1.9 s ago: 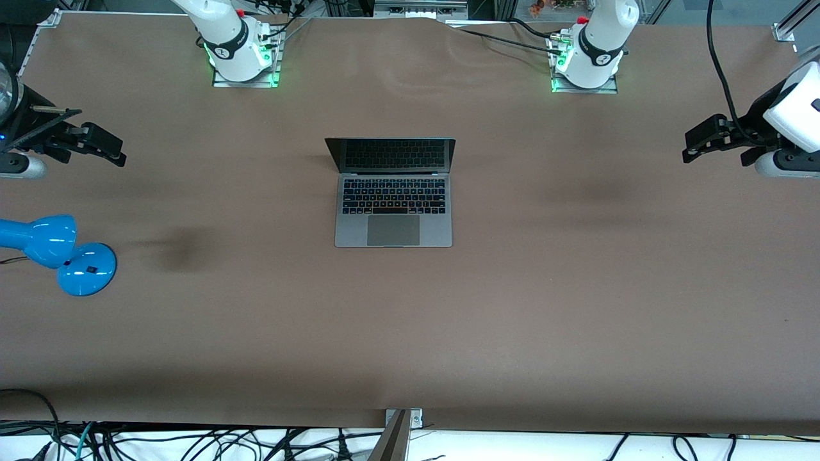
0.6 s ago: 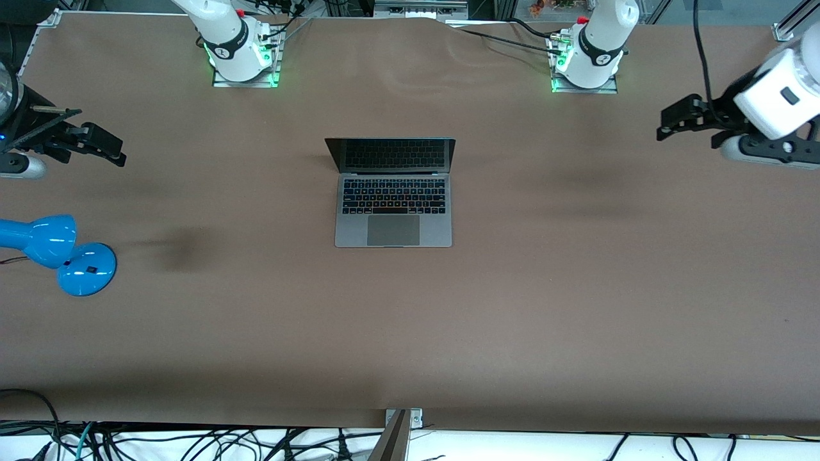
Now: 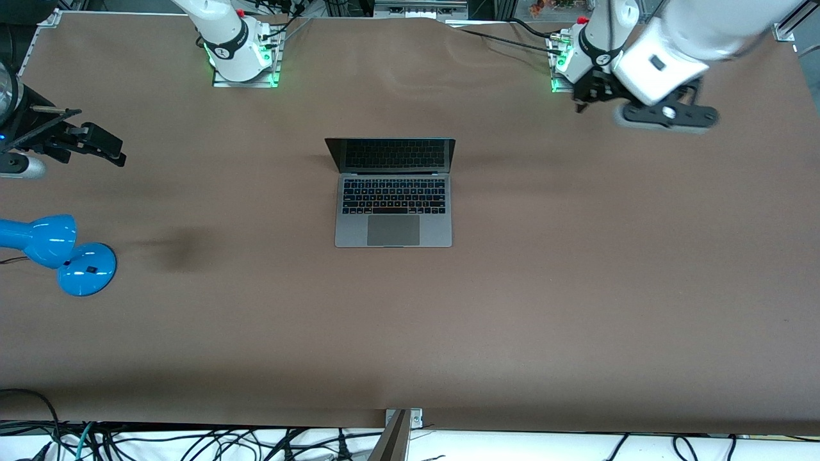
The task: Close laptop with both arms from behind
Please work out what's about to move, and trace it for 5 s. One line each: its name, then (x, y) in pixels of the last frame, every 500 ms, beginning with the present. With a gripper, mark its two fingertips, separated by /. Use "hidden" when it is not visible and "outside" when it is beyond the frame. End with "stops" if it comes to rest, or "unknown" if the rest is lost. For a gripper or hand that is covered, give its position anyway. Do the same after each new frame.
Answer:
robot's left gripper: (580, 109)/(632, 113) (505, 92)/(553, 92) (450, 76)/(492, 76) (428, 83)/(467, 83) (420, 96)/(443, 94) (431, 100)/(432, 100) (435, 126)/(436, 125) (432, 141)/(432, 141) (432, 148)/(432, 148) stops
robot's right gripper: (71, 159)/(121, 162) (71, 159)/(121, 162) (72, 157)/(122, 161) (107, 146)/(157, 146) (168, 128)/(215, 121) (226, 119)/(269, 113) (267, 110)/(307, 105) (309, 109)/(324, 107) (330, 119)/(330, 119) (339, 141)/(340, 141) (343, 159)/(343, 159)

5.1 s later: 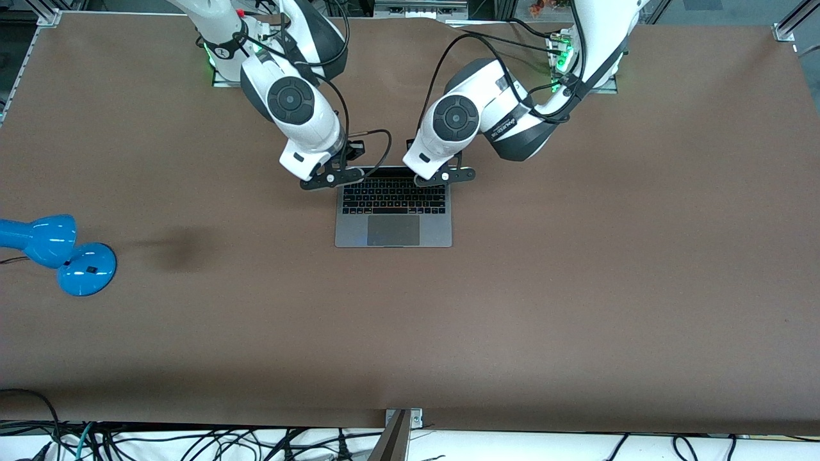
robot's left gripper: (431, 149)/(431, 149) (431, 158)/(432, 158) (433, 185)/(433, 184) (436, 196)/(437, 196) (437, 210)/(438, 210) (438, 213)/(438, 213) (438, 214)/(438, 214) (433, 220)/(451, 216) (435, 218)/(468, 212) (460, 195)/(499, 193) (553, 169)/(599, 169)
robot's right gripper: (343, 163)/(343, 163) (343, 180)/(343, 180) (342, 200)/(342, 200) (344, 215)/(344, 215) (342, 224)/(342, 224) (345, 229)/(346, 229) (355, 230)/(355, 230) (348, 242)/(361, 241) (293, 244)/(329, 244) (218, 242)/(257, 242) (135, 244)/(180, 246)

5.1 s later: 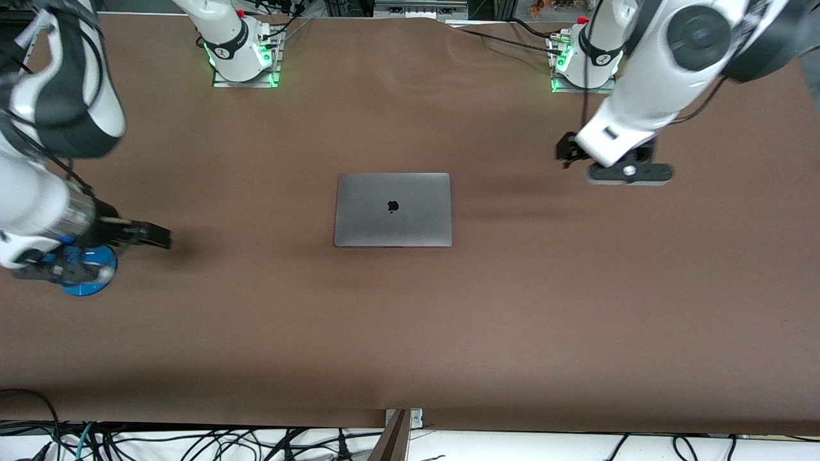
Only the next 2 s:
robot's left gripper: (564, 166)/(610, 166) (642, 145)/(695, 148) (627, 143)/(680, 150) (630, 147)/(682, 154) (634, 144)/(686, 151)
robot's right gripper: (124, 242)/(169, 244) (57, 167)/(110, 174) (58, 152)/(109, 156) stops

